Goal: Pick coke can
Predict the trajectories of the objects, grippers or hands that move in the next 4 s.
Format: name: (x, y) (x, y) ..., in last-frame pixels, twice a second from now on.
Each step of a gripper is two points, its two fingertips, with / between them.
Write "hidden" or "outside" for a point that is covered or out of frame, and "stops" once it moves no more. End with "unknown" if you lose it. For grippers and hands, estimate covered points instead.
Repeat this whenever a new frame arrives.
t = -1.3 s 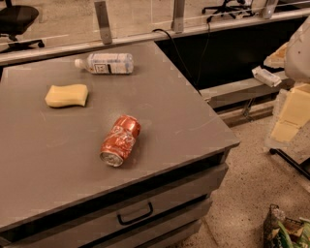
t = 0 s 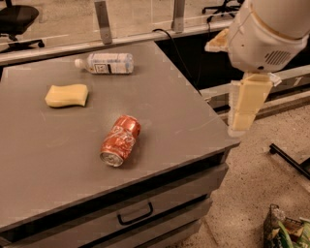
red coke can: (121, 140) (121, 140) (121, 140) (121, 140) (121, 140) (120, 141) (117, 142) (123, 131) (127, 109)
robot gripper: (205, 48)/(234, 135) (162, 64)/(210, 138) (129, 82)/(192, 141) (108, 96)/(176, 147) (91, 109)/(161, 154) (92, 130)/(141, 161) (97, 147)/(125, 166) (102, 134)/(129, 155) (105, 108)/(132, 133)

